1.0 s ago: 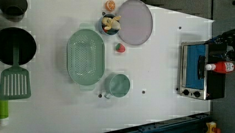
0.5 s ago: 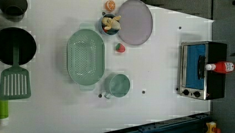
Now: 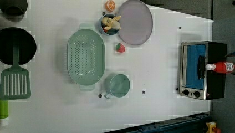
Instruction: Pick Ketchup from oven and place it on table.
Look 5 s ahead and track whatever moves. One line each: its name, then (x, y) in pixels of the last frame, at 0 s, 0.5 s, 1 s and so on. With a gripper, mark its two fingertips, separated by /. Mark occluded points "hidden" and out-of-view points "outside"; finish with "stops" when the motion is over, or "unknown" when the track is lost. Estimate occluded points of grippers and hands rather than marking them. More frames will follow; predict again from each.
red ketchup bottle: (221, 67) (221, 67) (221, 67) (221, 66) (220, 65) hidden hidden (193, 47) (157, 62) (152, 66) (150, 67)
black robot gripper: (227, 56)/(234, 73) (229, 60)/(234, 77) (232, 64)/(234, 80) (230, 65)/(229, 79) (229, 63)/(227, 76) outside outside outside (162, 54)/(170, 64) (167, 53)/(174, 64) (183, 44)/(191, 58)

